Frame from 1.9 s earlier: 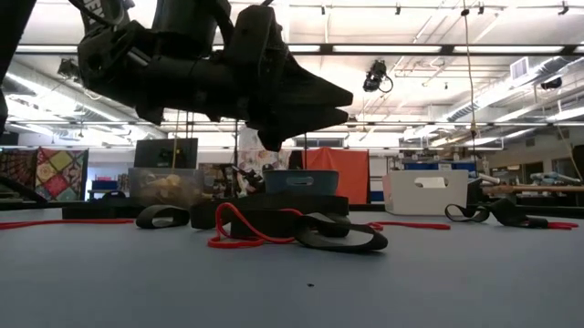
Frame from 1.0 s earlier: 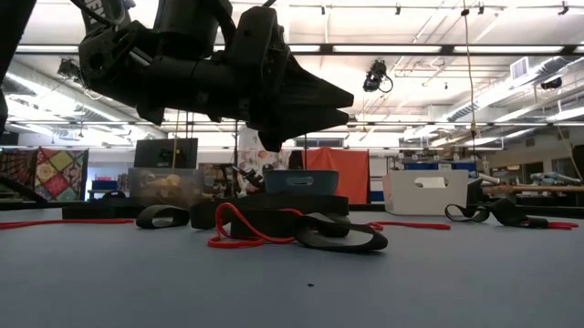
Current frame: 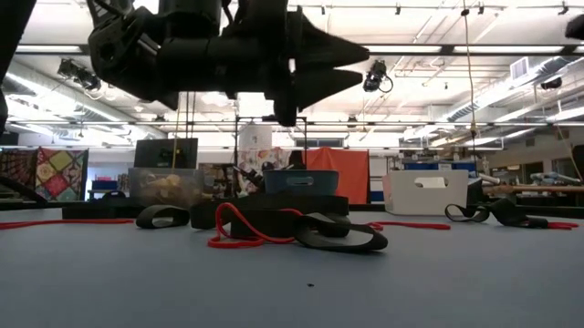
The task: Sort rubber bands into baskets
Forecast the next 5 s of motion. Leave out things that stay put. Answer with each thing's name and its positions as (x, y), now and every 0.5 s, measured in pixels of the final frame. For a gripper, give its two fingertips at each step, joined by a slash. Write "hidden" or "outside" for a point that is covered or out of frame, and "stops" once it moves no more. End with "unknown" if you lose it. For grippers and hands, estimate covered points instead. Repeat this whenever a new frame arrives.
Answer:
wide tan rubber band: hidden (505, 211) (483, 216) (462, 220) (462, 220) (453, 202) (440, 174) (449, 160) (440, 164) (417, 134) (323, 116)
thin red rubber band: hidden (535, 222) (531, 222) (527, 221) (527, 221) (524, 219) (512, 221) (495, 226) (489, 228) stops
robot's left gripper: (362, 75)/(368, 51) (379, 61)/(388, 36) (408, 75)/(421, 52) (408, 95)/(420, 75) (401, 120)/(414, 104) (402, 125)/(413, 112) (409, 116)/(417, 107) (412, 111)/(417, 104) (417, 102)/(419, 97) (413, 76)/(413, 76) (324, 78)/(324, 78)
robot's right gripper: outside (504, 70)/(504, 70) (455, 59)/(455, 59) (483, 180)/(469, 178) (480, 216)/(470, 214) (462, 202)/(461, 202) (421, 114)/(421, 114) (433, 103)/(433, 103) (434, 106)/(434, 106) (455, 127)/(449, 128) (491, 203)/(487, 201)

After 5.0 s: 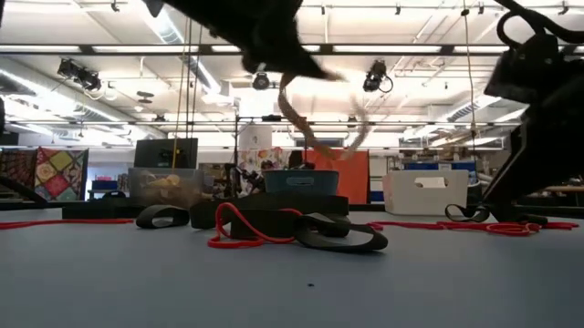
wide tan rubber band: (323, 116) (274, 128) (226, 141) (185, 154) (177, 168) (169, 181) stops
small black rubber band: (467, 213) (467, 213) (467, 213) (467, 213) (467, 213) (467, 213) (467, 213) (467, 213) (467, 213) (464, 211) (437, 197)
robot's left gripper: (324, 78)/(324, 78) (271, 132)/(271, 132) (222, 117)/(223, 117) (187, 143)/(188, 143) (167, 156)/(171, 157) (175, 152)/(189, 154) (227, 131)/(238, 129) (277, 107)/(285, 100) (301, 119)/(310, 111) (299, 127)/(308, 120) (298, 130)/(306, 123)
robot's right gripper: (491, 203)/(487, 201) (495, 204)/(487, 204) (497, 205)/(490, 205) (496, 203)/(489, 203) (487, 198)/(482, 199) (486, 200)/(481, 200) (505, 185)/(499, 182) (479, 161)/(480, 161) (459, 190)/(458, 188) (459, 222)/(458, 218) (437, 190)/(437, 190)

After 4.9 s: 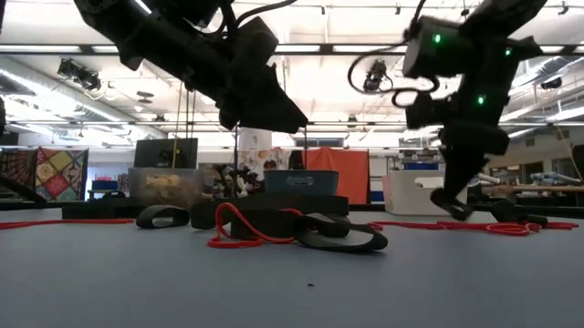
small black rubber band: (452, 204) (378, 168) (337, 158) (312, 158) (310, 167) hidden hidden hidden hidden hidden hidden
small black rubber band: (515, 214) (515, 214) (515, 214) (515, 214) (515, 214) (515, 214) (515, 214) (515, 214) (480, 198) (436, 178) (392, 165)
robot's left gripper: (298, 130)/(306, 123) (281, 129)/(289, 123) (263, 129)/(270, 123) (254, 119)/(261, 114) (254, 120)/(261, 115) (254, 131)/(261, 128) (270, 153)/(277, 150) (277, 150)/(285, 146) stops
robot's right gripper: (447, 201)/(447, 201) (375, 164)/(375, 164) (312, 140)/(312, 140) (311, 150)/(315, 151) (307, 149)/(314, 151) (341, 150)/(344, 151) (454, 156)/(447, 159) (514, 203)/(503, 203) (511, 211)/(509, 211) (450, 184)/(450, 184) (381, 148)/(381, 148)

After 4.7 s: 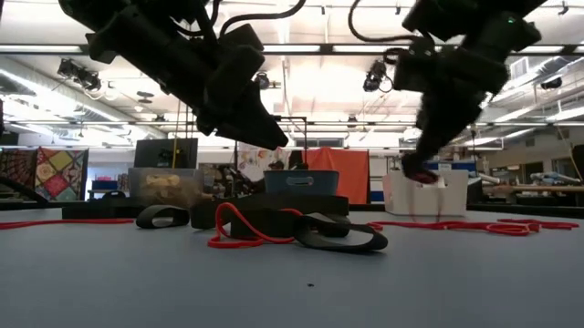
small black rubber band: (419, 169) (374, 161) (330, 153) hidden hidden hidden hidden hidden hidden hidden hidden
large black rubber band: (109, 212) (109, 212) (109, 212) (109, 212) (109, 212) (109, 212) (177, 188) (255, 142) (266, 121) hidden hidden
robot's left gripper: (277, 147)/(286, 144) (276, 146)/(286, 143) (255, 111)/(264, 106) (223, 142)/(230, 141) (177, 180)/(185, 184) (159, 217)/(164, 218) (217, 178)/(217, 178) (271, 107)/(271, 107) (288, 95)/(288, 95) (300, 132)/(300, 132) (292, 154)/(299, 150)
robot's right gripper: (414, 165)/(414, 165) (364, 133)/(364, 133) (331, 142)/(331, 142) (310, 157)/(314, 159) (308, 113)/(314, 117) (319, 116)/(323, 119) (330, 138)/(331, 138) (341, 120)/(342, 121) (347, 82)/(347, 84) (349, 75)/(349, 76) (353, 83)/(353, 84)

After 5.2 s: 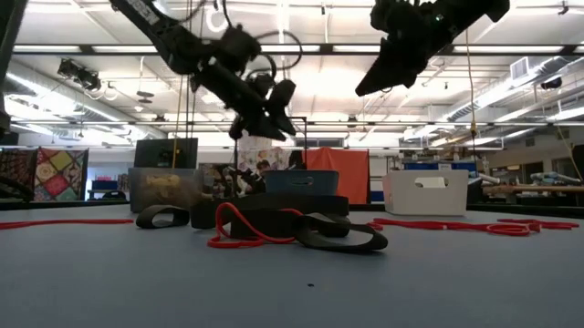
large black rubber band: hidden hidden hidden hidden hidden hidden hidden hidden (182, 130) (263, 100) (284, 125)
robot's left gripper: (288, 139)/(297, 134) (264, 108)/(273, 103) (173, 141)/(178, 136) (45, 146)/(32, 139) outside outside outside outside (190, 90)/(190, 90) (269, 71)/(269, 70) (300, 99)/(300, 99)
robot's right gripper: (357, 93)/(358, 94) (367, 104)/(368, 105) (367, 107)/(368, 107) (363, 109)/(363, 110) (358, 105)/(359, 106) (360, 107)/(361, 108) (361, 108)/(361, 108) (367, 112)/(367, 113) (385, 145)/(386, 145) stops

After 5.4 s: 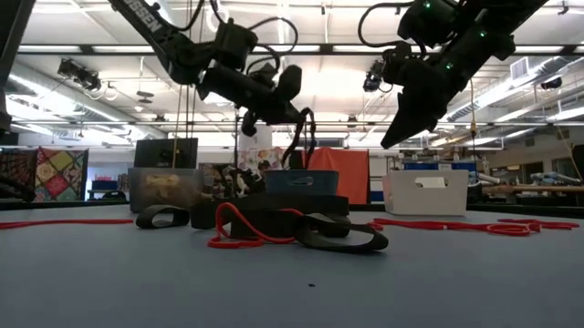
robot's left gripper: (304, 120)/(305, 120) (296, 137)/(305, 132) (289, 134)/(298, 127) (250, 121)/(255, 114) (121, 130)/(112, 118) outside outside outside outside outside (89, 114)/(88, 114)
robot's right gripper: (383, 145)/(384, 146) (383, 145)/(383, 146) (405, 168)/(405, 168) (406, 180)/(407, 180) (390, 167)/(391, 167) (387, 164)/(387, 163) (387, 164)/(387, 163) (387, 164)/(387, 163) (388, 165)/(388, 164) (388, 165)/(388, 164) (384, 161)/(384, 160)

